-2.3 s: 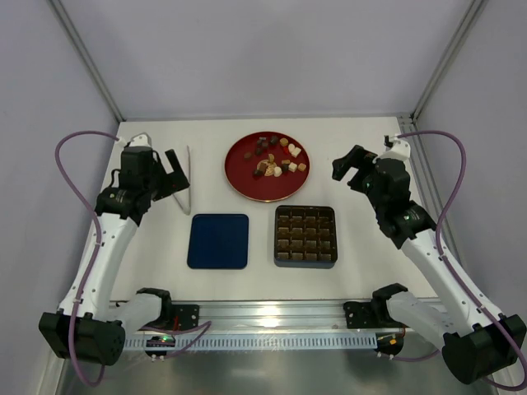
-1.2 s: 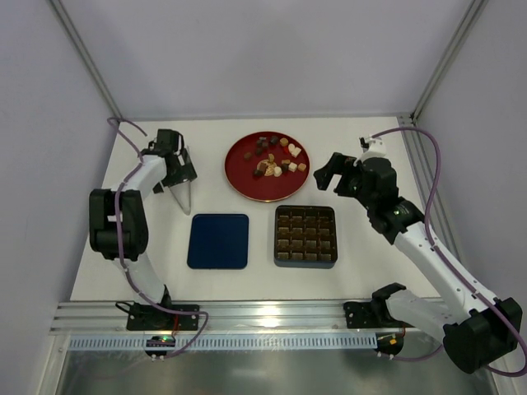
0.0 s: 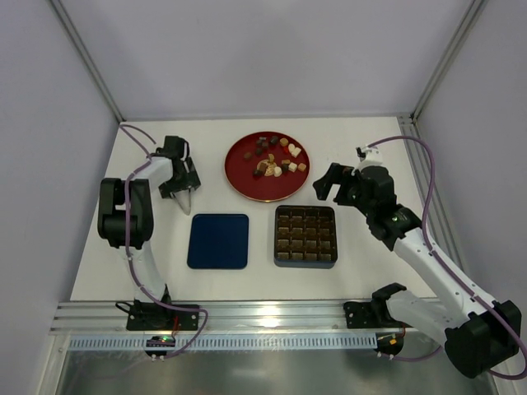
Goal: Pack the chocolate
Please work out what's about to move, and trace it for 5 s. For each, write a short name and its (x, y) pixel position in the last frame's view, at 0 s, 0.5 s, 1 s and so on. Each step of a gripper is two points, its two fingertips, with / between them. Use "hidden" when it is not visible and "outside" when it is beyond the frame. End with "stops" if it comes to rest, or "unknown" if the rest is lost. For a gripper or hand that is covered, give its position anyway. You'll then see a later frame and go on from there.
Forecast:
metal tongs: (180, 180) (179, 181) (178, 182) (175, 178) (171, 166) (180, 164) (214, 166) (242, 170) (248, 174) stops
robot's left gripper: (172, 197)/(194, 189) (172, 197)/(192, 189) (172, 195)/(188, 189) (169, 195)/(183, 190) (163, 187)/(178, 183) (169, 178)/(181, 175) (206, 164)/(220, 163) (234, 176)/(247, 177) (238, 179)/(251, 180) (240, 181)/(252, 182) (241, 183)/(251, 184)

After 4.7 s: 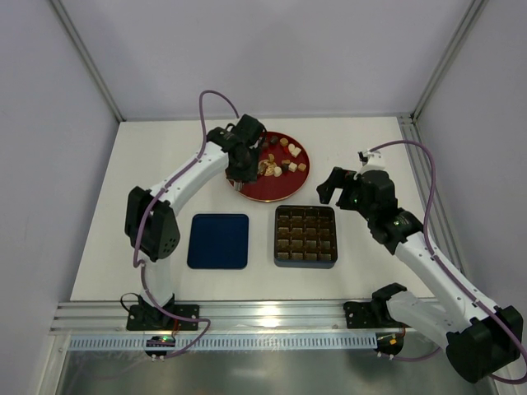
metal tongs: (248, 176) (248, 179) (248, 180) (248, 179) (248, 178) (255, 185) (264, 197) (269, 208) (268, 216) (268, 221) (269, 221)
robot's left gripper: (241, 181)/(252, 182) (240, 184)/(251, 185) (241, 185)/(250, 186) (241, 185)/(249, 186) (242, 184)/(250, 185) (249, 189)/(257, 191) (259, 200)/(267, 203) (260, 214)/(268, 217) (260, 223)/(268, 226) stops

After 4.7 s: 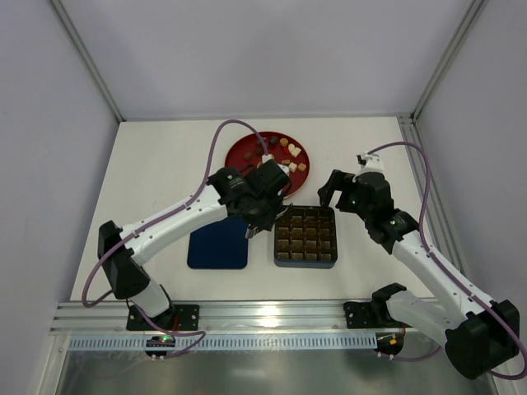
metal tongs: (268, 221) (269, 221) (269, 221) (269, 221) (273, 216) (266, 194) (257, 169) stops
robot's left gripper: (261, 224)/(270, 227) (260, 223)/(270, 227) (260, 223)/(270, 227) (260, 223)/(271, 227) (262, 221)/(273, 225) (260, 197)/(272, 201) (247, 174)/(258, 177) (246, 170)/(257, 173) (248, 173)/(258, 176) stops

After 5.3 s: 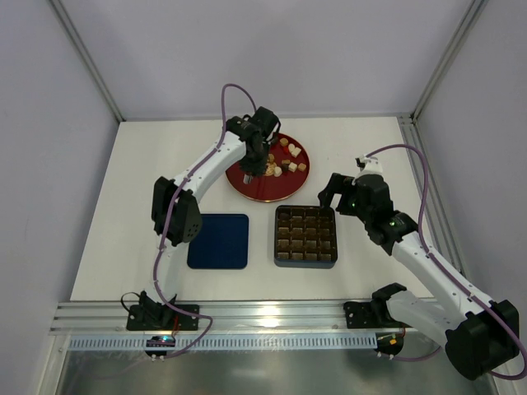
metal tongs: (257, 168) (254, 159) (264, 177) (276, 201) (283, 216) (284, 219) (285, 220) (285, 220) (287, 217) (283, 202) (263, 163)
robot's left gripper: (252, 175)/(258, 176) (250, 167)/(256, 168) (262, 182)/(268, 185) (271, 213)/(277, 216) (278, 221)/(284, 224) (278, 224)/(284, 227) (279, 224)/(285, 227) (278, 224)/(286, 228) (278, 223)/(286, 228) (277, 204)/(286, 208) (252, 165)/(262, 167)

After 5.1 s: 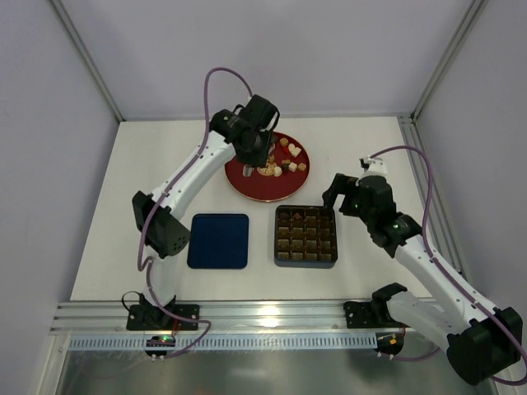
metal tongs: (260, 159) (266, 163) (267, 165) (268, 168) (268, 173) (268, 175) stops
robot's left gripper: (252, 164)/(262, 166) (258, 171)/(268, 173) (260, 173)/(269, 175) (261, 175)/(270, 178) (261, 178)/(270, 180) (261, 180)/(270, 182) (261, 181)/(270, 183) (261, 182)/(270, 185) stops

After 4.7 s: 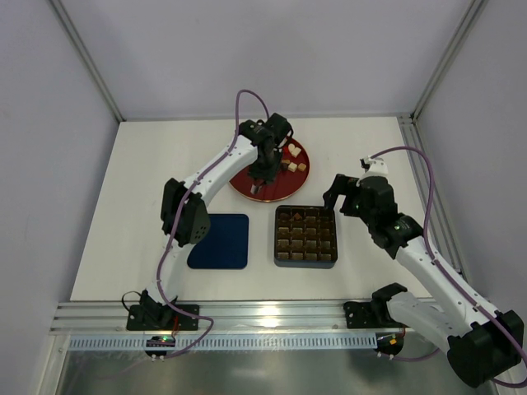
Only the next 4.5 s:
metal tongs: (268, 178) (267, 177) (266, 171) (264, 166) (269, 171) (279, 187) (290, 203) (297, 216) stops
robot's left gripper: (259, 182)/(268, 185) (258, 182)/(266, 185) (258, 180)/(265, 182) (256, 175)/(264, 178) (260, 177)/(267, 179) (273, 192)/(280, 195) (283, 215)/(291, 219) (290, 221)/(297, 225) (291, 222)/(299, 227) (290, 224)/(299, 230)

